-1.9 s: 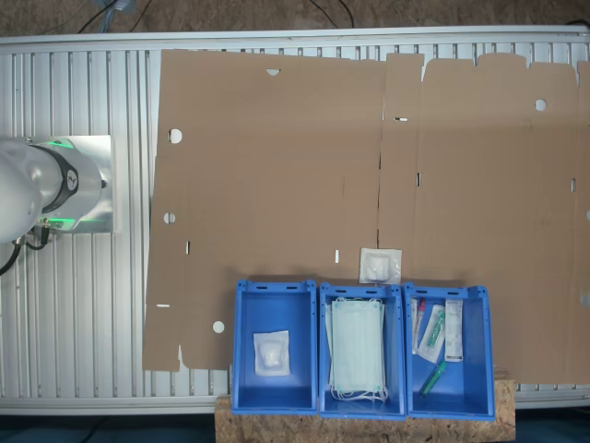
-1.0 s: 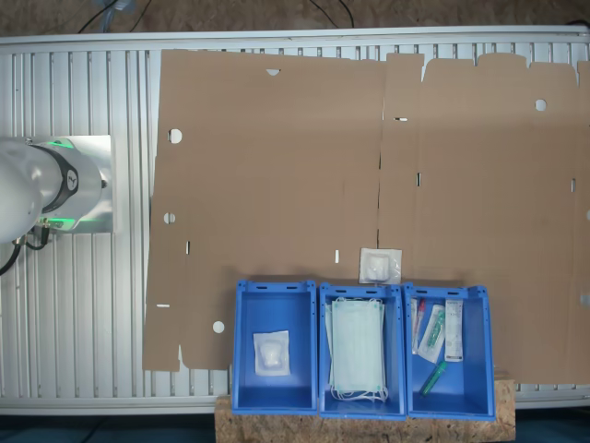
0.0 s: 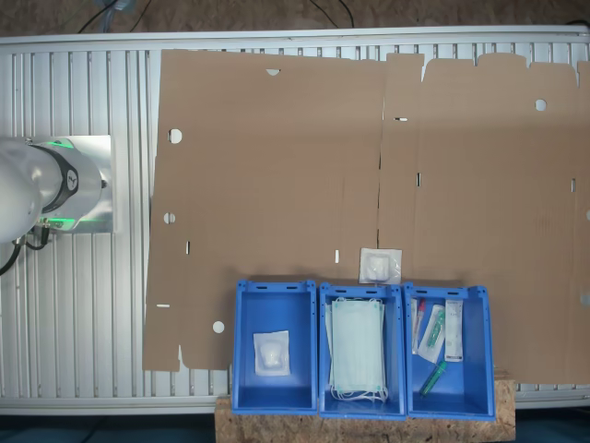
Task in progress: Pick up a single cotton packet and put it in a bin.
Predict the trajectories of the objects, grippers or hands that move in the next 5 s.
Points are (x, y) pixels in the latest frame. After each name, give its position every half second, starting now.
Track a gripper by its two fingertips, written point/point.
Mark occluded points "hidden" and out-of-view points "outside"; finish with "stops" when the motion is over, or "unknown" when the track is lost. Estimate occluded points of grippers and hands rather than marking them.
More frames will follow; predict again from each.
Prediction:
gripper: outside outside outside outside outside outside (353, 30)/(293, 43) (407, 119)/(349, 126) (428, 162)/(373, 171) (427, 187)/(375, 195) (413, 218)/(366, 223)

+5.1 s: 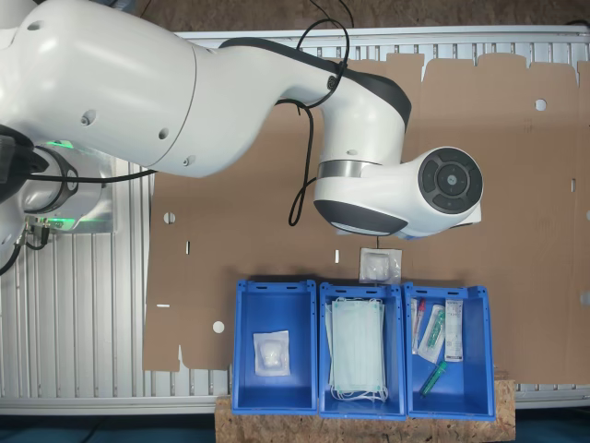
gripper: (412, 222)/(365, 228) (411, 218)/(369, 227) (412, 207)/(372, 217) (413, 234)/(373, 243) (404, 255)/(365, 262) (401, 261)/(363, 268) (400, 264)/(362, 271) stops

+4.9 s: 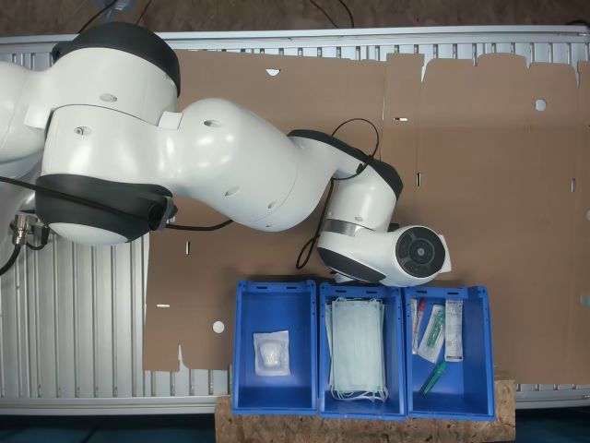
gripper: (399, 266)/(360, 272) (399, 266)/(360, 272) (393, 267)/(366, 271) (387, 269)/(376, 271) (383, 269)/(380, 270) (381, 263)/(378, 263) (397, 232)/(393, 232) (368, 216)/(364, 217) (322, 272)/(318, 273) (293, 337)/(288, 338) (281, 362)/(276, 363)

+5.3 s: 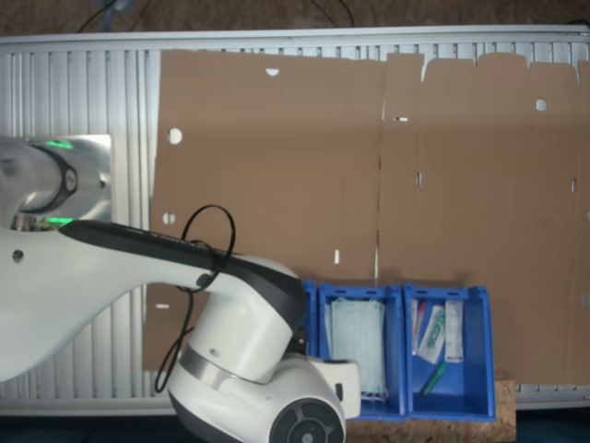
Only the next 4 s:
gripper: (281, 363)/(277, 363) (282, 363)/(277, 363) (283, 364)/(279, 364) (291, 364)/(273, 365) (306, 364)/(259, 366) stops

